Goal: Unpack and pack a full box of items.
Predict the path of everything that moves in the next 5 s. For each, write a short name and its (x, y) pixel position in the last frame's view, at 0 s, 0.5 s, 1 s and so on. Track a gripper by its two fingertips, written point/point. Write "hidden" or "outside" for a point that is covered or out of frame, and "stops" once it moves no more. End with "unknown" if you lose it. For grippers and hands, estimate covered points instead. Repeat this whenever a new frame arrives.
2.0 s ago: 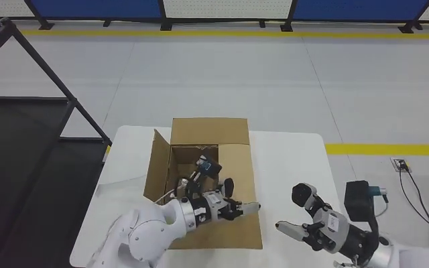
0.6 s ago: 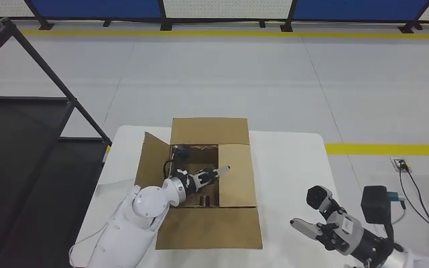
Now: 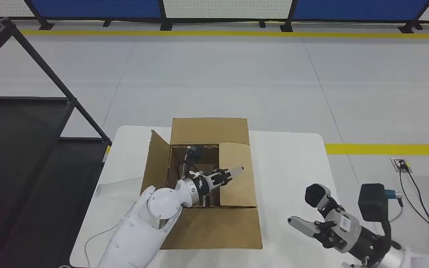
robot's left gripper: (224, 174)/(244, 167) (241, 165)/(264, 166) (263, 170)/(289, 174) (265, 175)/(294, 178) (269, 183)/(303, 183) (275, 174)/(309, 172) (231, 167)/(263, 168) (213, 177)/(242, 178) (193, 155)/(216, 150) (153, 140)/(166, 128) (133, 134)/(138, 114)
robot's right gripper: (290, 223)/(310, 188) (315, 215)/(336, 184) (364, 216)/(385, 195) (365, 211)/(384, 192) (360, 214)/(379, 191) (361, 211)/(378, 186) (340, 209)/(361, 174) (325, 210)/(347, 171) (310, 212)/(336, 162) (290, 204)/(315, 148) (265, 217)/(286, 158)

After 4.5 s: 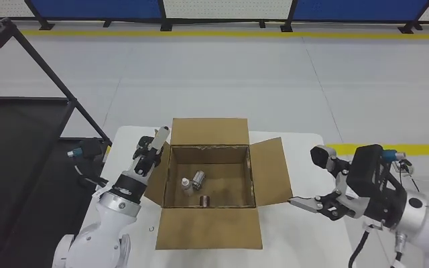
small white plastic bottle: (187, 186) (187, 186) (187, 186) (187, 186) (187, 186) (187, 186) (187, 186) (187, 187) (186, 183) (185, 176) (185, 170)
robot's left gripper: (153, 140)/(166, 128) (133, 134)/(138, 114) (91, 144)/(90, 121) (88, 163)/(79, 146) (88, 164)/(80, 147) (87, 185)/(80, 172) (94, 191)/(88, 179) (92, 192)/(87, 180) (91, 192)/(87, 180) (106, 190)/(105, 179) (110, 181)/(109, 169)
robot's right gripper: (290, 204)/(315, 148) (265, 217)/(286, 158) (245, 195)/(255, 147) (217, 185)/(231, 143) (217, 186)/(231, 144) (198, 186)/(206, 148) (180, 197)/(188, 160) (182, 197)/(187, 175) (182, 188)/(183, 182) (183, 178)/(184, 173) (187, 166)/(188, 160)

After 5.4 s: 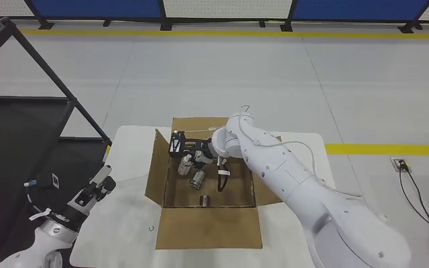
small white plastic bottle: (185, 165) (192, 163) (199, 162) (212, 163) (214, 165) (253, 132) (300, 153) (307, 177) (309, 182) (310, 184) hidden
robot's left gripper: (109, 179)/(108, 167) (109, 179)/(108, 167) (109, 179)/(108, 167) (109, 179)/(108, 167) (109, 179)/(108, 167) (109, 179)/(108, 167) (109, 179)/(108, 167) (109, 179)/(108, 167) (109, 179)/(108, 167) (109, 179)/(108, 167) (99, 181)/(97, 167)
robot's right gripper: (186, 164)/(187, 159) (184, 166)/(185, 160) (186, 158)/(188, 152) (212, 162)/(215, 156) (214, 165)/(218, 158) (258, 134)/(263, 129) (310, 157)/(315, 154) (310, 176)/(315, 174) (313, 180)/(318, 179) (303, 177)/(336, 168) (280, 150)/(320, 123)

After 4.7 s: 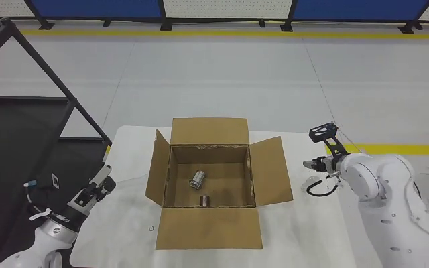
short steel cylinder: (204, 201) (204, 201) (204, 201) (204, 201) (204, 201) (204, 201) (204, 201) (204, 201) (204, 200) (203, 196) (203, 189)
robot's left gripper: (108, 179)/(108, 167) (95, 185)/(90, 171) (88, 185)/(78, 169) (87, 180)/(76, 162) (88, 180)/(77, 162) (88, 179)/(77, 162) (83, 179)/(71, 162) (85, 180)/(72, 164) (80, 181)/(66, 164) (79, 181)/(64, 164) (81, 180)/(67, 164)
robot's right gripper: (303, 165)/(342, 152) (254, 152)/(286, 117) (210, 164)/(232, 131) (196, 172)/(220, 146) (193, 182)/(216, 156) (183, 196)/(212, 180) (184, 197)/(213, 180) (186, 206)/(218, 192) (187, 204)/(218, 195) (200, 203)/(208, 201) (201, 191)/(208, 188)

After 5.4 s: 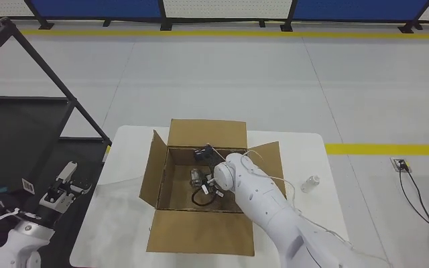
short steel cylinder: (206, 182) (208, 187) (220, 194) (224, 188) (240, 187) (275, 190) (297, 195) (308, 200) (304, 203) stops
robot's left gripper: (85, 179)/(72, 162) (95, 178)/(86, 162) (102, 180)/(95, 164) (102, 182)/(96, 167) (106, 182)/(101, 167) (115, 179)/(111, 166) stops
robot's right gripper: (204, 182)/(211, 178) (202, 183)/(208, 179) (214, 196)/(222, 190) (219, 190)/(226, 184) (221, 184)/(229, 177) (298, 197)/(310, 193) (311, 196)/(321, 195) (306, 196)/(315, 196) (302, 198)/(311, 198) (295, 200)/(319, 200) (294, 198)/(338, 193)

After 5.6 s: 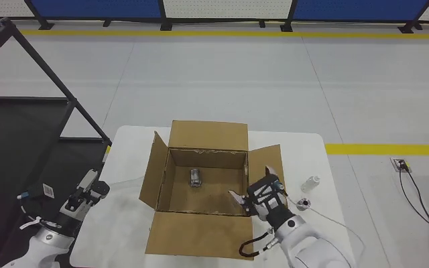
silver flanged metal part: (196, 178) (196, 178) (196, 178) (196, 178) (195, 178) (194, 177) (191, 176) (196, 178) (210, 180) (230, 180) (253, 184)
robot's left gripper: (103, 183)/(93, 170) (98, 186)/(85, 174) stops
robot's right gripper: (228, 194)/(269, 168) (190, 181)/(223, 156) (182, 188)/(208, 160) (185, 194)/(209, 166) (191, 188)/(206, 169) (194, 181)/(195, 178) (194, 178)/(194, 177) (196, 184)/(196, 183) (216, 186)/(217, 185) (219, 184)/(220, 183) (295, 199)/(295, 199)

